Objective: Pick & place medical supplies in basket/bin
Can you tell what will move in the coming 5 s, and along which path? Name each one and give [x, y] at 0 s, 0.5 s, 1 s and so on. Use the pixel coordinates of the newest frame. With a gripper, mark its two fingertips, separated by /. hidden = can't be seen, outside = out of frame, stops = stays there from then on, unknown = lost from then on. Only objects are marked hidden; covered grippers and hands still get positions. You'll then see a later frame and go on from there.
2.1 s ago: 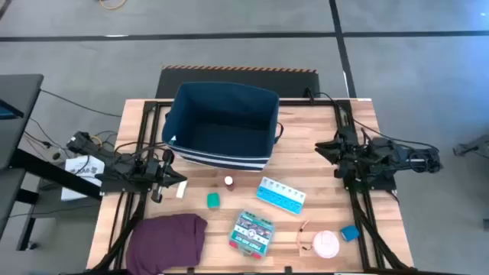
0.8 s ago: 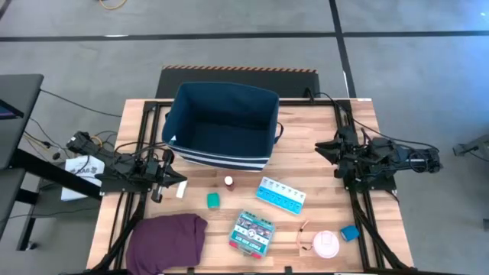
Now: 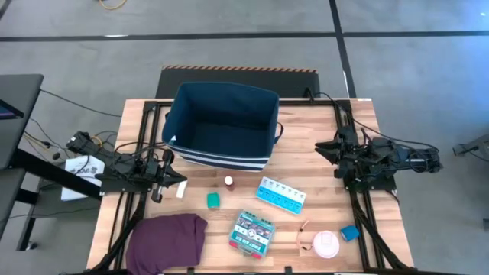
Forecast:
robot's left gripper: [187, 179]/[187, 179] [186, 179]/[186, 179] [186, 180]/[186, 180] [187, 174]/[187, 174] [184, 154]/[184, 154] [184, 172]/[184, 172] [185, 183]/[185, 183] [199, 205]/[199, 205] [209, 219]/[209, 220] [215, 210]/[217, 215] [180, 190]/[183, 193]

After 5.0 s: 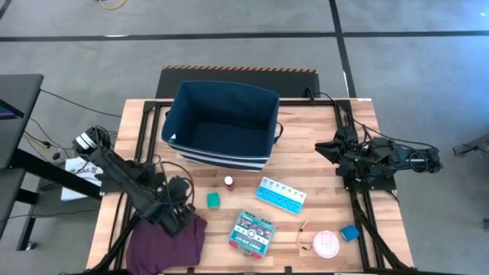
small white tube: hidden [182, 188] [182, 188] [182, 188] [194, 191] [209, 194] hidden hidden [209, 118] [220, 140] [224, 145]
robot's left gripper: [181, 189]/[184, 193] [173, 184]/[178, 188] [178, 184]/[183, 188] [179, 186]/[184, 190] [185, 192]/[188, 194] [208, 193]/[209, 196] [206, 132]/[208, 135] [196, 117]/[200, 120] [201, 110]/[207, 115] [202, 105]/[208, 112] [210, 105]/[215, 114]
robot's right gripper: [315, 148]/[315, 145] [315, 148]/[315, 145] [313, 156]/[312, 152] [274, 164]/[274, 159] [259, 168]/[259, 163] stops

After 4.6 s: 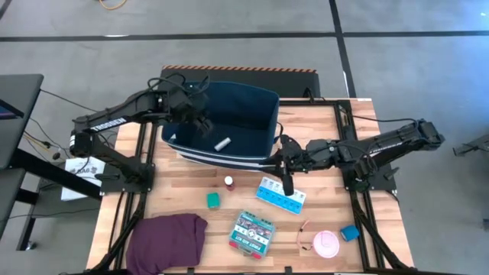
robot's left gripper: [204, 105]/[210, 112] [210, 104]/[215, 113] [210, 105]/[215, 114] [207, 107]/[212, 115] [208, 106]/[214, 115] [209, 108]/[215, 117] [213, 106]/[218, 115] [214, 110]/[219, 119] [213, 111]/[217, 120] stops
robot's right gripper: [258, 169]/[258, 164] [259, 173]/[259, 170] [274, 177]/[274, 173] [317, 197]/[317, 192] [328, 217]/[327, 212] [338, 226]/[338, 220] [358, 239]/[358, 233] [354, 239]/[353, 231] [352, 243]/[352, 234] [352, 247]/[351, 233] [354, 241]/[349, 229]

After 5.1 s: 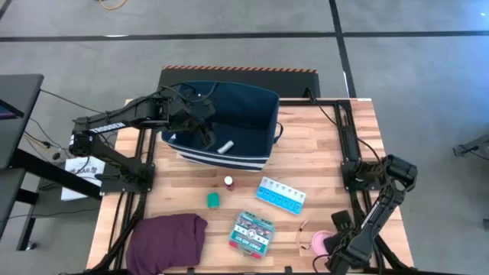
small blue box: hidden hidden hidden [355, 224] hidden [288, 153] [274, 103] hidden hidden [254, 144] [257, 143]
robot's left gripper: [213, 114]/[218, 123] [213, 114]/[218, 123] [213, 114]/[218, 123] [213, 114]/[218, 123] [215, 116]/[219, 124] [212, 123]/[216, 131] [199, 109]/[204, 117] [194, 112]/[199, 120] [194, 112]/[199, 120] [194, 112]/[199, 120] [188, 117]/[193, 124]
robot's right gripper: [353, 244]/[348, 231] [351, 241]/[347, 229] [351, 238]/[349, 231] [349, 229]/[348, 225] [311, 215]/[311, 211] [271, 141]/[273, 138] [257, 114]/[259, 111] [235, 110]/[237, 106] [233, 128]/[235, 122] [234, 122]/[238, 110] [250, 154]/[251, 142]

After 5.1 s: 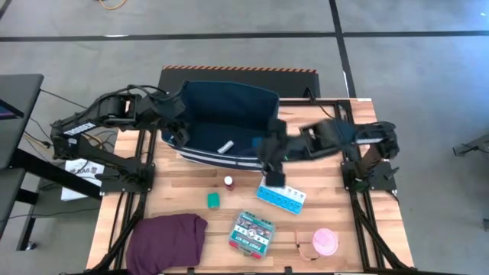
clear jar with pink lid and strap: [324, 241] [324, 241] [324, 241] [324, 241] [324, 241] [324, 241] [324, 241] [324, 241] [324, 241] [319, 241] [312, 226]
robot's right gripper: [257, 161]/[257, 150] [282, 215]/[282, 206] [289, 244]/[290, 235] [302, 239]/[302, 229] [295, 240]/[297, 233] [294, 235]/[298, 230] [295, 235]/[299, 231] [296, 236]/[300, 232] [293, 237]/[295, 235] [276, 233]/[276, 233] [261, 201]/[261, 201]

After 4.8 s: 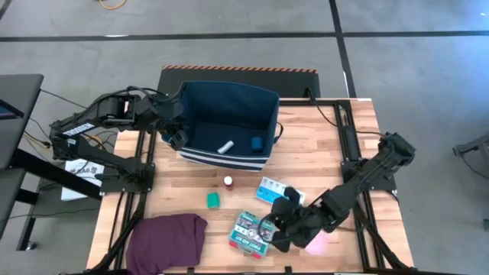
clear jar with pink lid and strap: [315, 241] [307, 204] [299, 168] [263, 154] [220, 146] [203, 143] [202, 142] [201, 147] [200, 153] stops
first aid kit box: [251, 235] [246, 231] [241, 228] stops
robot's left gripper: [186, 119]/[191, 127] [185, 117]/[190, 124] [183, 113]/[189, 120] [183, 112]/[189, 120] [181, 114]/[186, 122] [181, 114]/[187, 121] [183, 121]/[188, 129] [184, 148]/[190, 155] [195, 156]/[198, 165] [217, 202]/[220, 211] [240, 217]/[243, 226]
robot's right gripper: [264, 217]/[264, 217] [263, 180]/[263, 180] [280, 101]/[280, 101] [233, 95]/[233, 94] [217, 113]/[217, 113] [215, 120]/[216, 115] [215, 131]/[217, 121] [258, 138]/[259, 130] [266, 135]/[268, 128] [266, 135]/[268, 128] [267, 151]/[269, 144]

